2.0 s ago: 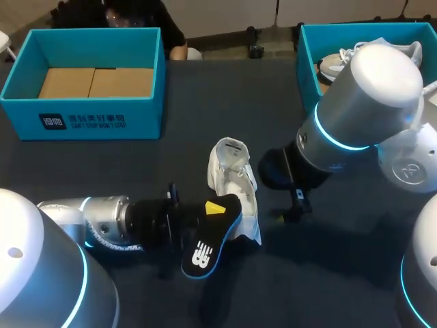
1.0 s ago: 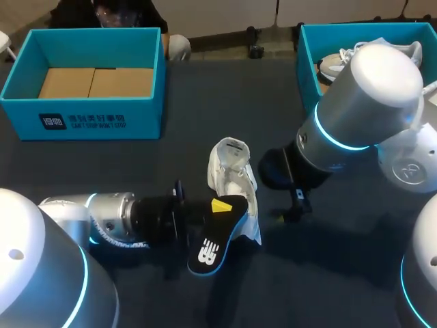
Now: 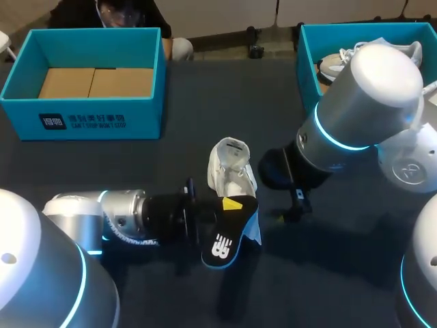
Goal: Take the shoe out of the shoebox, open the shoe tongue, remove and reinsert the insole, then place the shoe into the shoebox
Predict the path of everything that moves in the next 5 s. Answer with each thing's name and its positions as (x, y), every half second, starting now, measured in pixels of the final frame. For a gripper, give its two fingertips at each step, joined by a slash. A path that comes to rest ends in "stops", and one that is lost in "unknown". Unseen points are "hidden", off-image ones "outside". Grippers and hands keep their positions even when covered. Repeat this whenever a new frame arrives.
black insole with blue edge: (229, 230) (234, 230) (236, 228) (238, 224) (238, 221) (240, 221) (240, 218) (240, 216) (242, 216) stops
robot's left gripper: (242, 208)/(242, 211) (245, 210)/(245, 212) (244, 207)/(244, 210) (243, 205)/(243, 208) (243, 203)/(243, 205) (245, 202)/(246, 205) (243, 202)/(243, 205) (242, 201)/(242, 203) (243, 195)/(245, 206) (245, 202)/(246, 208) (243, 203)/(243, 206)

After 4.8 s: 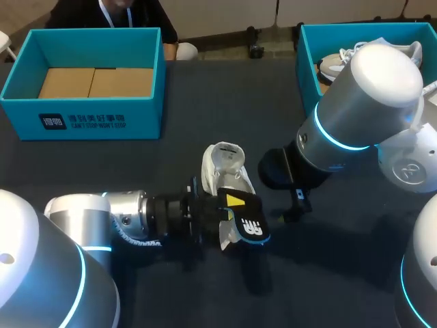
black insole with blue edge: (243, 214) (243, 213) (244, 212) (245, 210) (244, 207) (242, 202) (242, 204) (240, 199) (239, 197) (238, 194) (236, 191)
robot's left gripper: (244, 204)/(244, 207) (241, 204)/(242, 206) (241, 194)/(243, 209) (242, 194)/(244, 209) (240, 200)/(240, 206) (238, 204)/(238, 206) (236, 196)/(237, 205) (239, 202)/(239, 204) (235, 202)/(235, 203) (240, 194)/(240, 206) (239, 202)/(239, 204)

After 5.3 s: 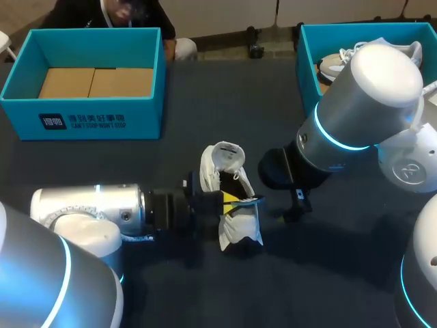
robot's left gripper: (237, 200)/(237, 202) (243, 195)/(242, 208) (239, 202)/(239, 204) (244, 193)/(243, 209) (243, 206)/(243, 208) (238, 204)/(238, 206) (243, 194)/(241, 211) (244, 205)/(244, 208) (243, 190)/(242, 212) (236, 185)/(234, 203) (225, 192)/(223, 199)

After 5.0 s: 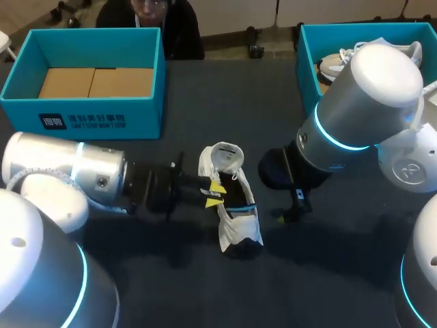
robot's left gripper: (225, 192)/(223, 199) (220, 189)/(220, 190) (216, 181)/(216, 182) (208, 172)/(208, 173) (209, 172)/(209, 172) (210, 171)/(209, 172) (198, 174)/(198, 174) (216, 180)/(215, 180) (233, 194)/(233, 194) (241, 203)/(240, 204) (241, 217)/(240, 217)
robot's right gripper: (282, 218)/(273, 183) (282, 218)/(273, 183) (282, 218)/(273, 183) (289, 212)/(281, 177) (310, 189)/(300, 155) (327, 172)/(316, 138) stops

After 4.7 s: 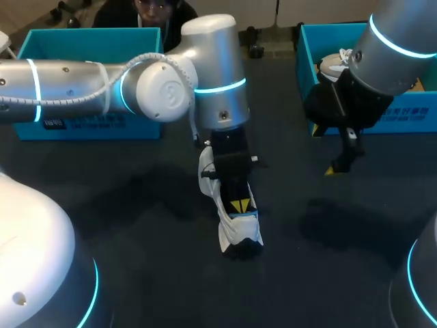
robot's left gripper: (242, 211)/(241, 211) (244, 211)/(243, 212) (240, 218)/(239, 218) (240, 227)/(239, 227) (240, 216)/(240, 216) (240, 229)/(239, 229) (240, 231)/(239, 231) (234, 221)/(233, 221) (230, 209)/(230, 209) (233, 214)/(232, 214) (240, 225)/(239, 225)

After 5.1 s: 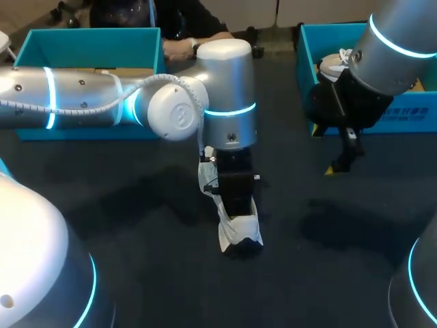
robot's left gripper: (239, 224)/(239, 224) (232, 208)/(231, 208) (232, 203)/(232, 203) (233, 193)/(232, 193) (230, 189)/(229, 189) (230, 188)/(230, 188) (241, 191)/(221, 194) (250, 190)/(214, 195) (250, 180)/(213, 184) (246, 163)/(208, 167) (235, 140)/(197, 145)

